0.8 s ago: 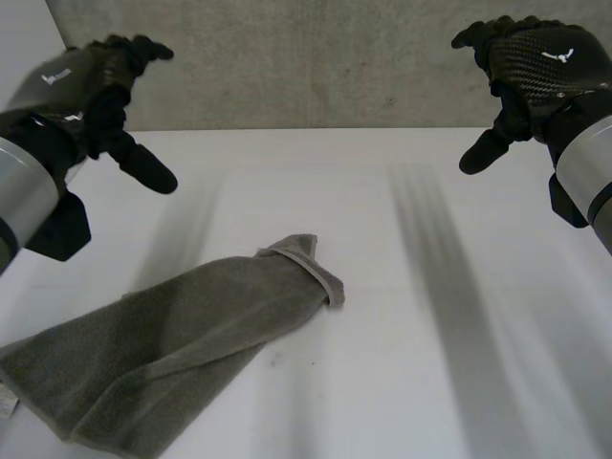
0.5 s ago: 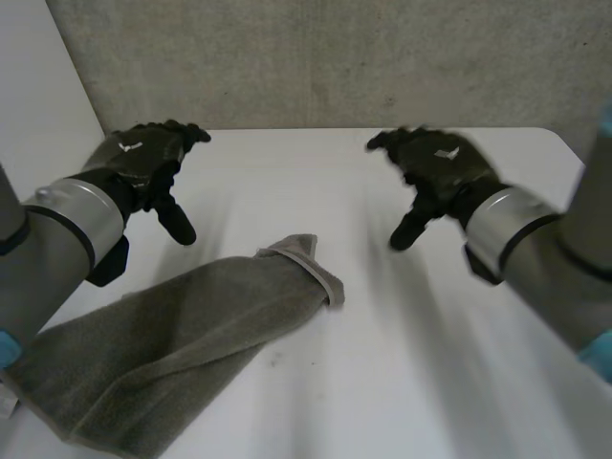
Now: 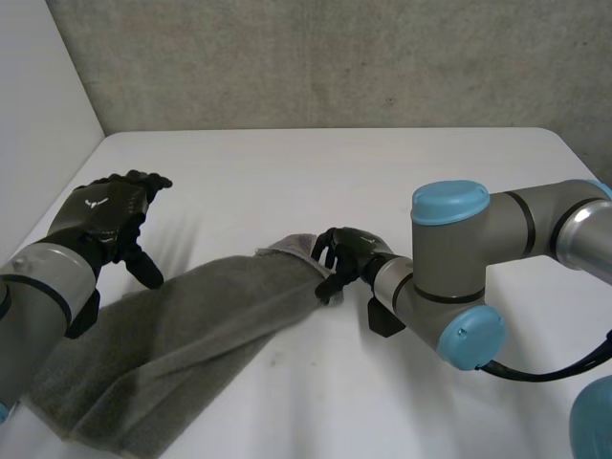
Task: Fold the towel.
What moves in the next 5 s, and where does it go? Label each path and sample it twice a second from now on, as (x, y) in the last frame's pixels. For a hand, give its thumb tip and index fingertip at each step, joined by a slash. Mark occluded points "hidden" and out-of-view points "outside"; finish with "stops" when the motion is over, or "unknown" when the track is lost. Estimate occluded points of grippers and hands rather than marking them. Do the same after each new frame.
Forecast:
gray towel: (167, 342) (200, 336) (234, 331) (253, 327) (253, 329) (255, 322) (269, 304) (301, 275) (333, 247) stops
left robot hand: (158, 283)/(169, 184) (195, 296)/(216, 213) (232, 308)/(262, 242) (255, 308)/(288, 258) (257, 290)/(284, 254) (254, 263)/(272, 239) (240, 247)/(251, 229) (213, 259)/(225, 238) (186, 270)/(198, 248) (168, 266)/(180, 243) (158, 263)/(170, 241)
right robot hand: (320, 295)/(315, 257) (362, 296)/(348, 265) (404, 297)/(382, 273) (430, 298)/(403, 279) (430, 300)/(403, 282) (429, 284)/(402, 263) (431, 271)/(406, 242) (441, 283)/(418, 241) (451, 296)/(431, 239) (479, 302)/(454, 254) (495, 300)/(469, 265)

